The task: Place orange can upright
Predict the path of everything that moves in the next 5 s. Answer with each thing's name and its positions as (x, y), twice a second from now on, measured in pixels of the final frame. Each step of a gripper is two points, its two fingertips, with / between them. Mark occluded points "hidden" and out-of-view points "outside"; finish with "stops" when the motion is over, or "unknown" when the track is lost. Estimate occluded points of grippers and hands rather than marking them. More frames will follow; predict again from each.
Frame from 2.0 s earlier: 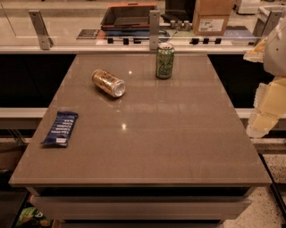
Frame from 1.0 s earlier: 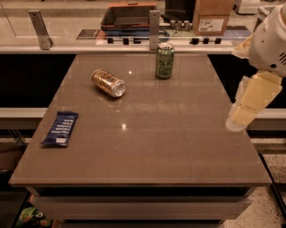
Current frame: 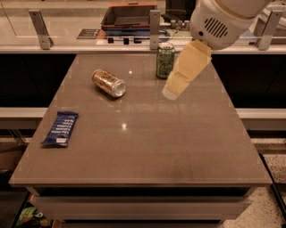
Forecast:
robot gripper: (168, 95)/(192, 32) (150, 80)/(177, 25) (133, 76)/(164, 28) (113, 79)/(160, 43) (107, 76)/(154, 39) (92, 76)/(138, 41) (82, 82)/(127, 47) (81, 84)/(124, 53) (82, 86)/(123, 56) (84, 87)/(125, 59) (90, 86)/(132, 60)

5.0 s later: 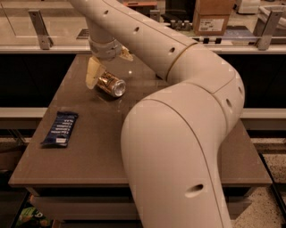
orange can: (109, 83) (109, 83) (109, 83) (109, 83) (108, 83) (108, 82) (108, 82) (110, 82) (119, 81) (127, 76) (133, 65)
robot gripper: (90, 86)/(132, 60) (91, 89)/(133, 63) (92, 92)/(129, 67) (95, 92)/(122, 73) (100, 91)/(118, 76) (101, 90)/(117, 76) (101, 90)/(117, 76) (103, 90)/(120, 75) (111, 89)/(130, 75) (118, 83)/(135, 69) (124, 72)/(139, 59)

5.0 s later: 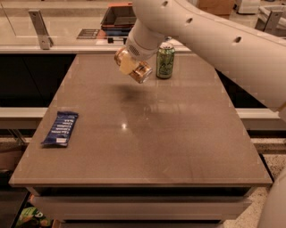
orange can: (133, 65) (135, 55) (130, 50) (123, 50) (115, 55) (108, 59) (103, 60) (103, 59) (104, 62) (105, 67) (106, 72)
robot gripper: (124, 72)/(139, 59) (126, 63)/(140, 49) (121, 59)/(134, 44) (114, 58)/(127, 43) (106, 63)/(119, 46) (99, 67)/(113, 47) (94, 69)/(109, 47) (95, 67)/(109, 46) (96, 69)/(110, 50) (97, 73)/(110, 56) (98, 77)/(111, 61)

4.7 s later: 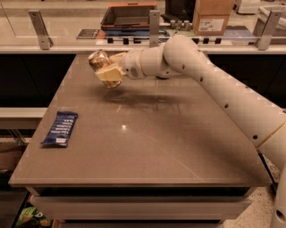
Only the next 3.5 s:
orange can: (105, 69) (106, 73) (107, 75) stops
robot gripper: (97, 75)/(111, 58) (98, 78)/(111, 63) (98, 80)/(112, 65) (99, 80)/(113, 66) stops

